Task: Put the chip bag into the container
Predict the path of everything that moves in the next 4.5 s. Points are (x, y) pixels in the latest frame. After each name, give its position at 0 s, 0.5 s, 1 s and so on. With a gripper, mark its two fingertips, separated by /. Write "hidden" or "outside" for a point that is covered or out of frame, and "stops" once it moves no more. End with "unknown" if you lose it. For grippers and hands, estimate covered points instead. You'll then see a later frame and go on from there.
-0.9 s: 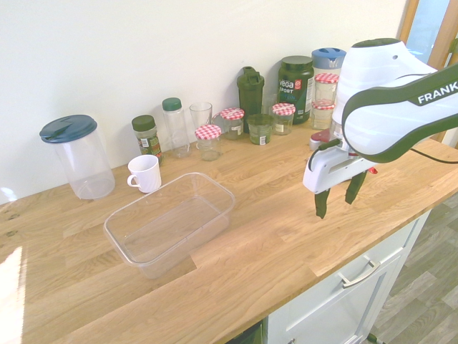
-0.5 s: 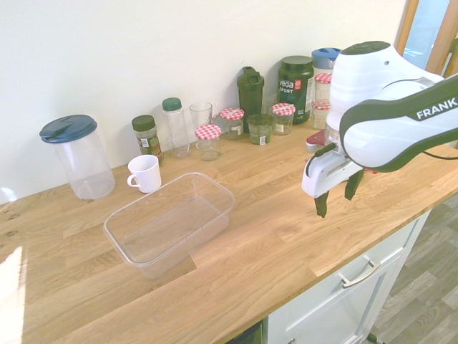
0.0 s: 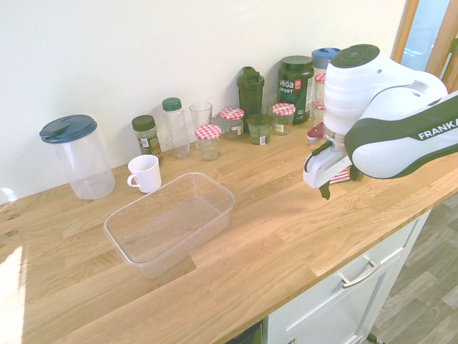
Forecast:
colorful striped chip bag: (339, 167) (339, 167) (339, 167) (339, 167) (341, 167) (344, 164) (343, 161) (330, 157) (275, 160) (206, 195)
robot gripper: (327, 199)/(354, 181) (335, 176)/(360, 159) (332, 174)/(355, 157) (330, 173)/(352, 157) (334, 171)/(349, 160) (341, 169)/(347, 163) (341, 164)/(344, 162) (327, 157)/(330, 156) (270, 161)/(272, 159) (198, 197)/(201, 195)

